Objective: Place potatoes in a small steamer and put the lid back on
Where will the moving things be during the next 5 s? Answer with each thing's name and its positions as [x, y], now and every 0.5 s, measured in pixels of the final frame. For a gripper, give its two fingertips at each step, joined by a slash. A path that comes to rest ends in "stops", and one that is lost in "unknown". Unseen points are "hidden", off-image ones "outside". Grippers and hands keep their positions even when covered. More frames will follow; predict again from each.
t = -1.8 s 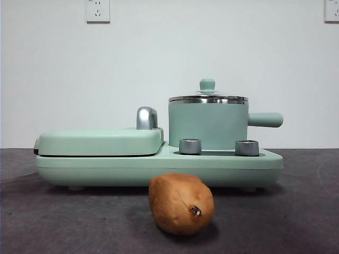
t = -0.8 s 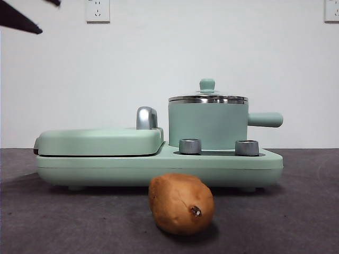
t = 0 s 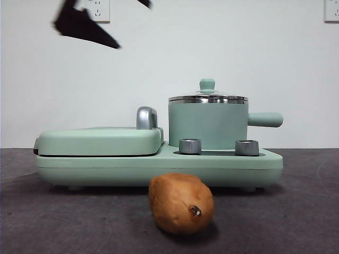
glass lid with green knob: [208, 94] [208, 94] [208, 94] [208, 94] [208, 94] [207, 90] [187, 60] [132, 58] [104, 58] [101, 58] [100, 58]
brown potato: [181, 204] [181, 204] [181, 204] [181, 204] [181, 204] [181, 204] [181, 204] [181, 204] [177, 182] [182, 89] hidden
left gripper: [120, 48]/[150, 8] [169, 65]/[202, 47] [193, 81]/[223, 71] [198, 90]/[222, 85] [199, 90]/[218, 87] [200, 83]/[216, 82] [180, 49]/[196, 48] [125, 46]/[142, 47] [97, 47]/[114, 48] [93, 47]/[110, 48] [93, 47]/[110, 48]
right gripper: outside outside outside outside outside outside [283, 14]/[305, 30] [174, 125]/[231, 143] [144, 179]/[204, 178] [163, 95]/[202, 91] [194, 97]/[221, 97]

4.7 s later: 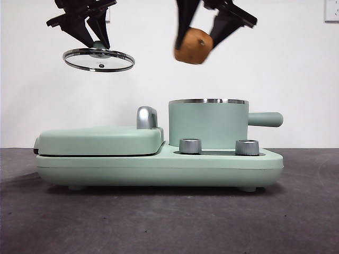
glass lid with green knob: [99, 58] [101, 58] [121, 57] [151, 53] [190, 62] [202, 66] [204, 85] [206, 91] [207, 91] [208, 93] [208, 94]
left gripper: [92, 48]/[109, 49] [94, 47]/[111, 48] [114, 44]/[131, 46] [143, 39]/[161, 40] [181, 49]/[200, 48] [193, 55]/[212, 53] [197, 76]/[214, 75] [199, 85]/[215, 84] [200, 85]/[217, 84] [201, 87]/[218, 86] [195, 92]/[227, 86]
right gripper: [177, 49]/[210, 49] [202, 116]/[226, 115] [216, 44]/[241, 47] outside outside outside outside outside outside outside outside

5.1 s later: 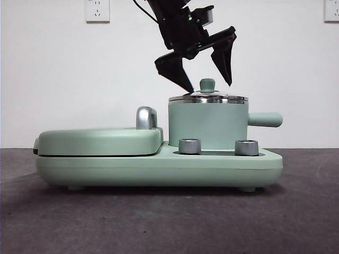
left gripper: [193, 93]/[230, 86] [151, 18]/[184, 0] [81, 9]/[106, 0] [35, 11]/[50, 0] [27, 6]/[31, 1] [23, 7]/[25, 3] [1, 19]/[3, 11] outside outside outside outside

